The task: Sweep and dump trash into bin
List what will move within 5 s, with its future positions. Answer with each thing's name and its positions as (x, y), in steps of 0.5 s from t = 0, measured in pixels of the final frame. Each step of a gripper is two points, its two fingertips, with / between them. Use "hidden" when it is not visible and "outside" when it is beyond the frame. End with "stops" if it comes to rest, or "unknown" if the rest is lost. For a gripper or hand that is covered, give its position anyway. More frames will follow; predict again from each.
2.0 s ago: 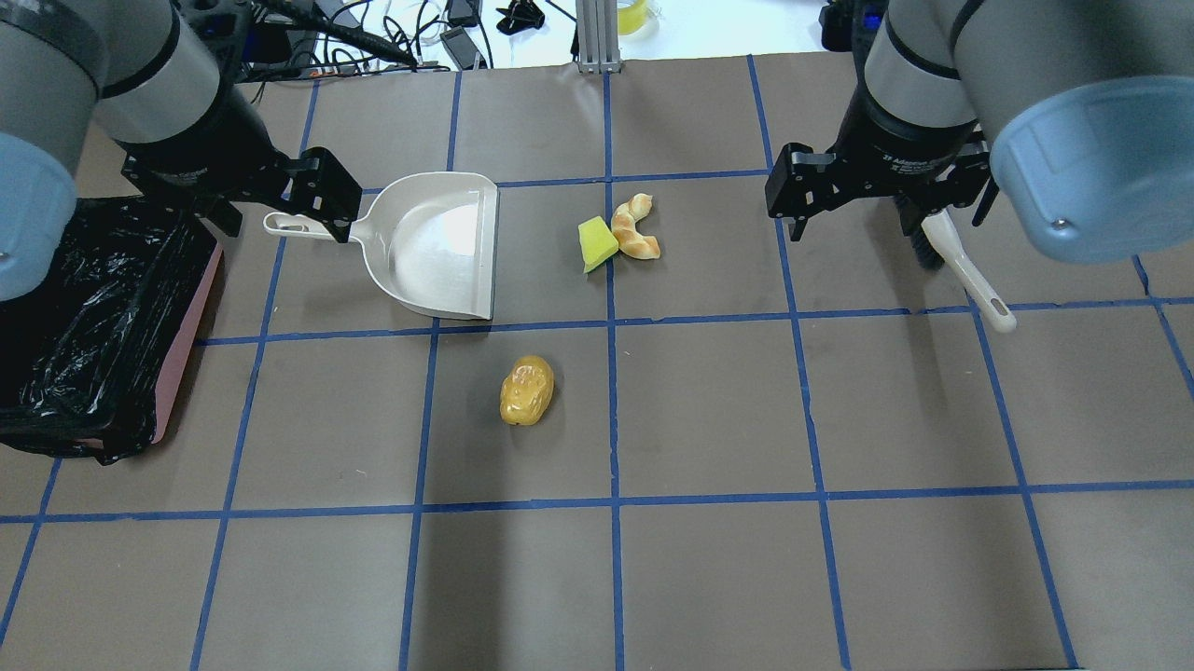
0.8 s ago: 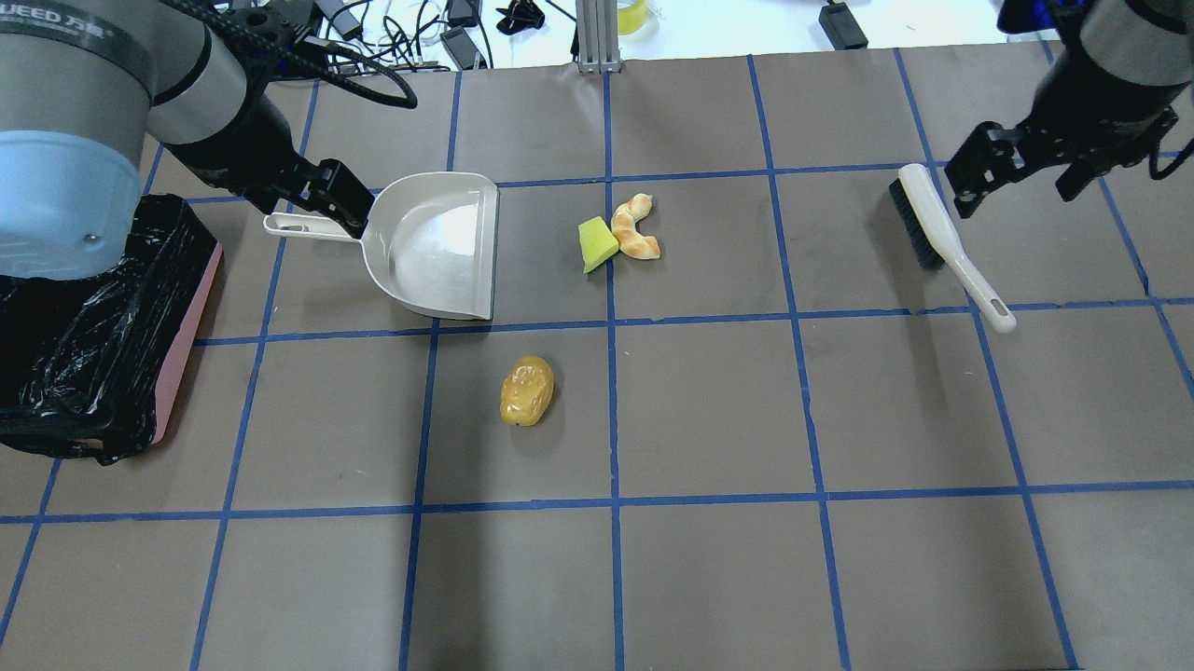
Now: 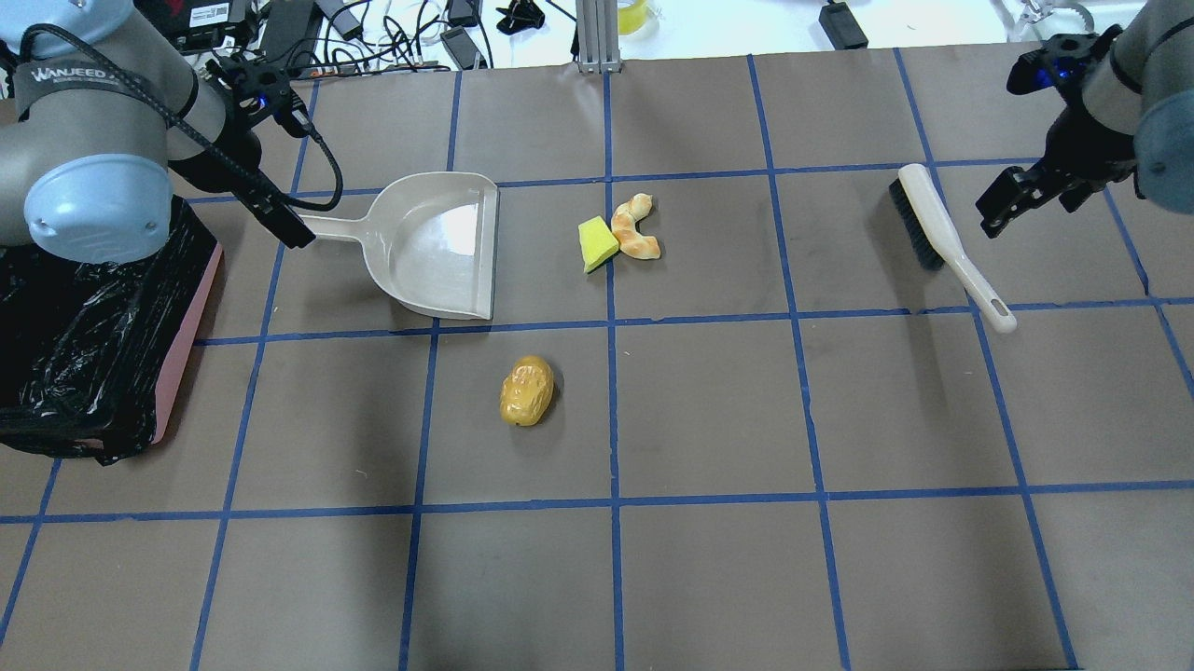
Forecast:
white dustpan: (418, 242) (418, 242) (418, 242) (418, 242) (418, 242) (418, 239) (419, 233) (427, 233) (442, 241) stops
white brush with black bristles: (946, 240) (946, 240) (946, 240) (946, 240) (946, 240) (946, 240) (947, 242) (931, 223) (842, 217) (770, 221) (692, 235)
robot's left gripper: (267, 192)/(310, 241) (286, 184)/(301, 244) (310, 197)/(315, 255) (327, 210)/(330, 265) (333, 217)/(336, 267) (335, 227)/(337, 260) (336, 232)/(337, 252) (344, 231)/(346, 250) (361, 236)/(361, 256) stops
robot's right gripper: (989, 231)/(1062, 208) (960, 264)/(1027, 243) (948, 284)/(1008, 266) (954, 292)/(1002, 278) (957, 296)/(1004, 284) (958, 299)/(999, 288) (971, 301)/(989, 296) (961, 280)/(980, 276) (853, 275)/(872, 272) (752, 279)/(770, 276) (690, 295)/(709, 293)

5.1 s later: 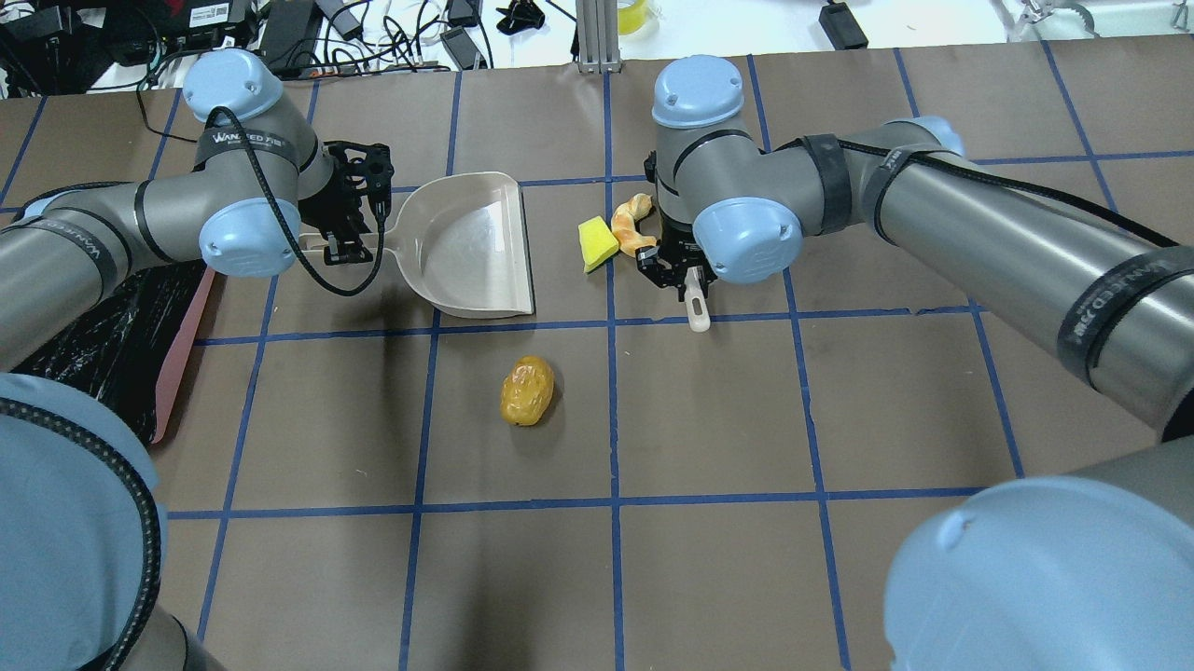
white dustpan: (450, 242) (450, 242) (450, 242) (450, 242) (450, 242) (445, 248) (416, 279) (395, 323) (393, 355) (393, 378) (395, 378)
white brush with black bristles: (683, 237) (612, 244) (540, 243) (499, 242) (491, 232) (515, 226) (599, 271) (607, 350) (582, 398) (545, 423) (487, 395)
yellow sponge piece: (597, 242) (549, 247) (493, 259) hidden (453, 267) (450, 270) (425, 297) (405, 340) (405, 372) (405, 395) (405, 393)
curved croissant: (634, 227) (597, 227) hidden hidden hidden hidden (471, 247) (453, 291) (453, 322) (453, 345) hidden
robot's left gripper: (368, 242)/(368, 261) (368, 241)/(368, 261) (367, 243)/(368, 263) (367, 243)/(368, 263) (368, 243)/(368, 263) (362, 240)/(362, 260) (338, 262)/(335, 283) (303, 313)/(299, 335) (310, 356)/(306, 379) stops
robot's right gripper: (683, 297)/(702, 294) (614, 306)/(633, 305) (525, 303)/(543, 305) (463, 295)/(481, 300) (447, 289)/(466, 295) (511, 276)/(530, 281) (592, 328)/(613, 332) (584, 431)/(605, 436) (551, 495)/(571, 500) (517, 481)/(536, 487) (455, 457)/(474, 461)

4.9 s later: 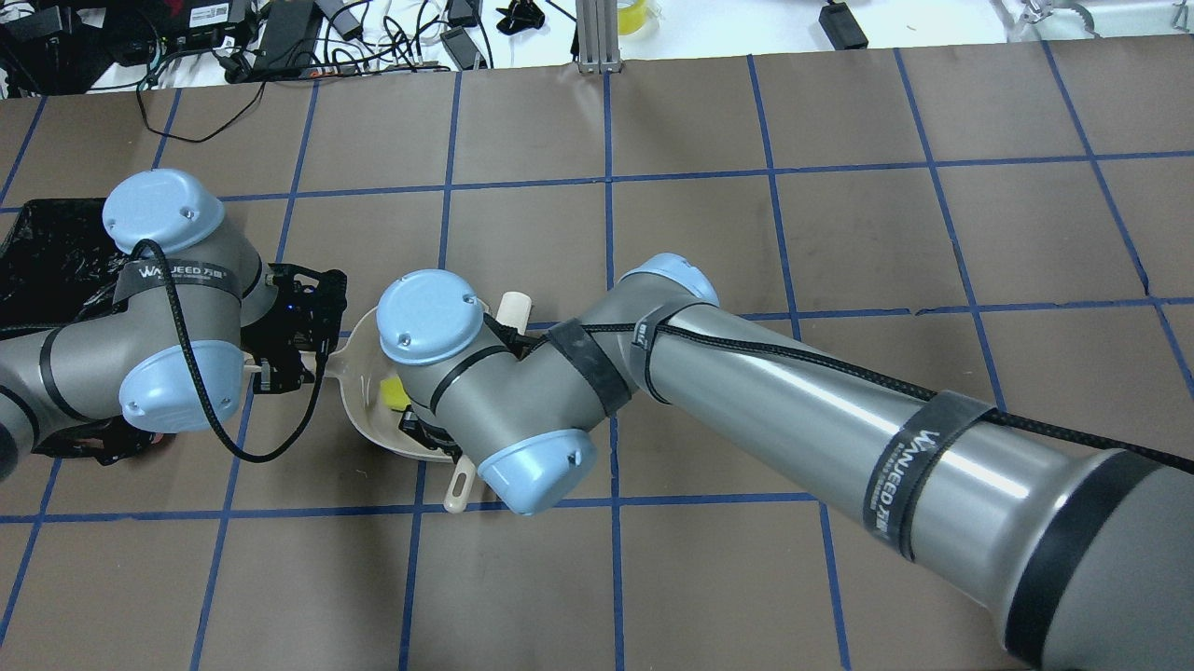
white dustpan: (395, 378) (391, 370) (367, 346) (311, 308) (255, 269) (76, 290) hidden hidden hidden (0, 291) (3, 291)
white brush with black bristles: (487, 395) (475, 389) (499, 357) (631, 282) (763, 208) (870, 192) (928, 199) (955, 214) (953, 225) (950, 231) (948, 234)
yellow sponge piece: (405, 393) (392, 387) (353, 367) (296, 331) (238, 295) hidden hidden hidden hidden hidden (6, 334)
curved croissant: hidden hidden hidden hidden (259, 222) (84, 245) hidden hidden hidden hidden (116, 317)
golden potato: hidden hidden hidden hidden (272, 261) (91, 292) hidden hidden (2, 347) hidden hidden
robot's left gripper: (314, 359)/(310, 382) (311, 352)/(308, 375) (301, 338)/(298, 361) (288, 326)/(286, 350) (177, 283)/(178, 307) outside outside outside outside outside outside
robot's right gripper: (466, 460)/(485, 464) (419, 455)/(439, 460) (455, 433)/(475, 437) (561, 370)/(582, 372) (747, 271)/(770, 272) (890, 248)/(912, 248) (932, 258)/(953, 257) (961, 272)/(982, 271) (958, 282)/(978, 281) (955, 288)/(975, 287) (954, 291)/(974, 291)

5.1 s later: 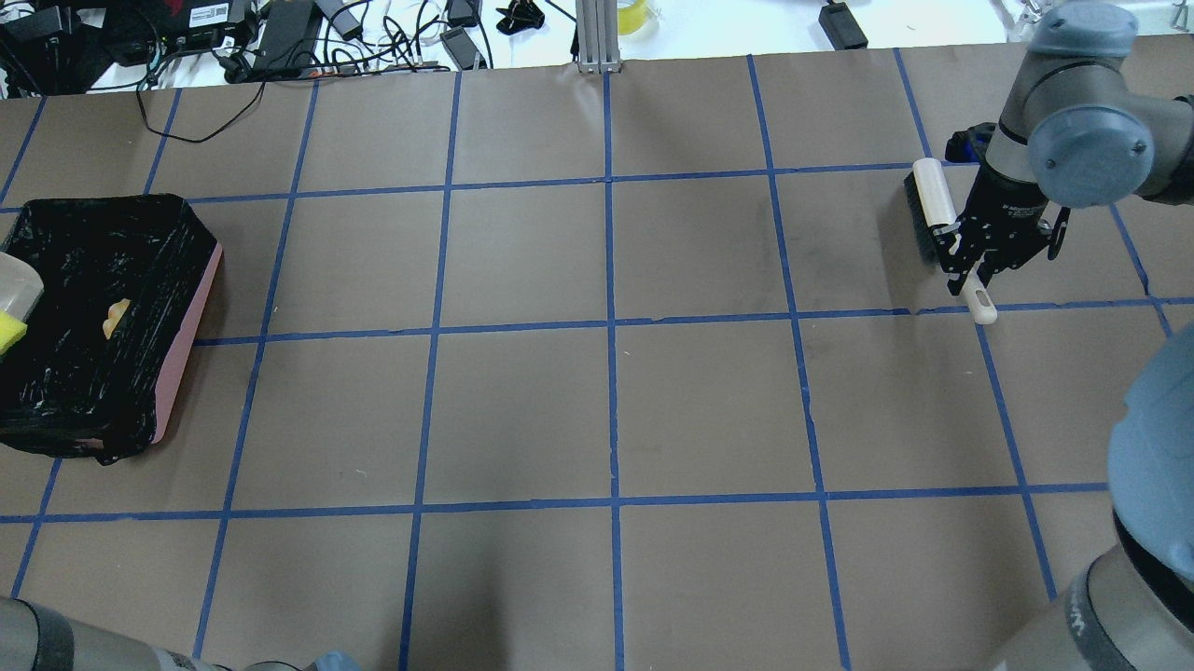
white dustpan: (4, 291) (2, 280) (4, 272) (10, 256) (31, 192) (105, 144) (234, 112) (358, 135) (390, 173) (412, 224) (424, 237)
yellow sponge piece: (6, 334) (3, 320) (35, 326) (44, 351) (42, 352) (41, 352) (41, 352) (41, 352) (41, 352) hidden hidden
robot's left gripper: outside outside outside outside outside outside (135, 91)/(134, 118) (268, 132)/(267, 155) (311, 181)/(308, 202) (337, 201)/(332, 221) (349, 213)/(343, 232)
robot's right gripper: (954, 291)/(974, 291) (940, 288)/(991, 287) (943, 265)/(1010, 263) (975, 192)/(1063, 186) (924, 166)/(1022, 156) (886, 170)/(987, 165) (856, 177)/(956, 169) stops

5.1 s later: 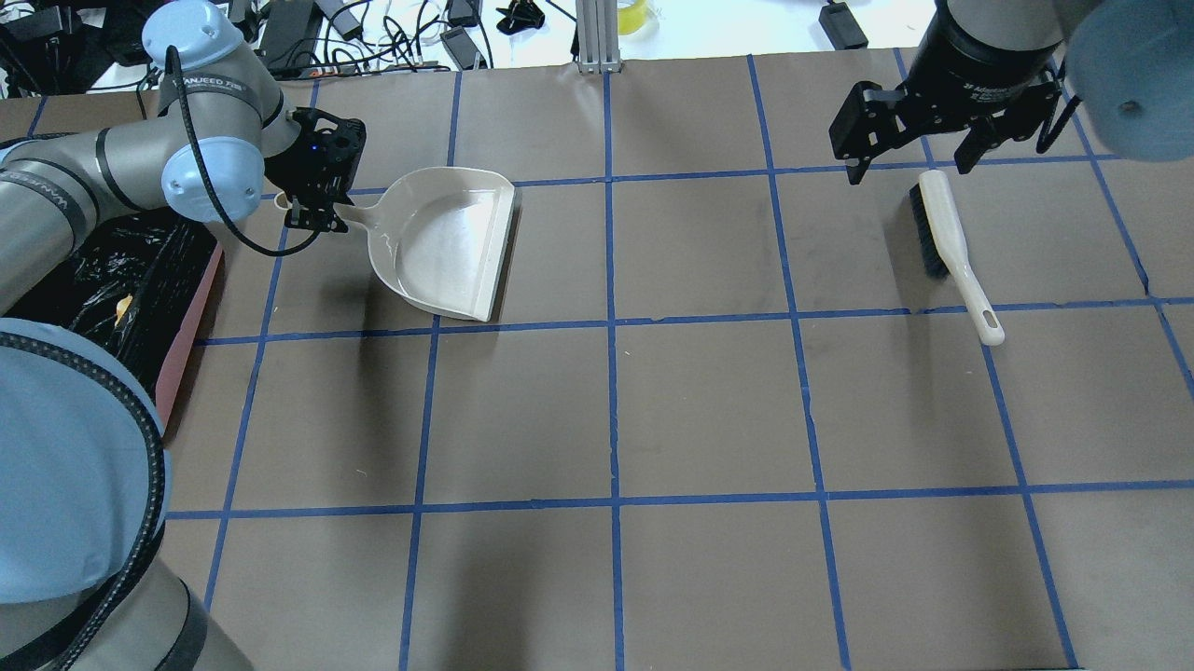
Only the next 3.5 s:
robot's left gripper: (348, 213)/(342, 232) (343, 197)/(335, 229) (331, 162)/(325, 222) (324, 139)/(348, 198) (297, 131)/(359, 173) (246, 170)/(333, 193) (219, 208)/(319, 211) (223, 228)/(322, 227)
robot's right gripper: (855, 177)/(954, 168) (858, 178)/(958, 168) (859, 177)/(959, 168) (862, 172)/(963, 163) (862, 169)/(963, 160) (861, 164)/(962, 155) (861, 154)/(961, 144) (859, 153)/(960, 143)

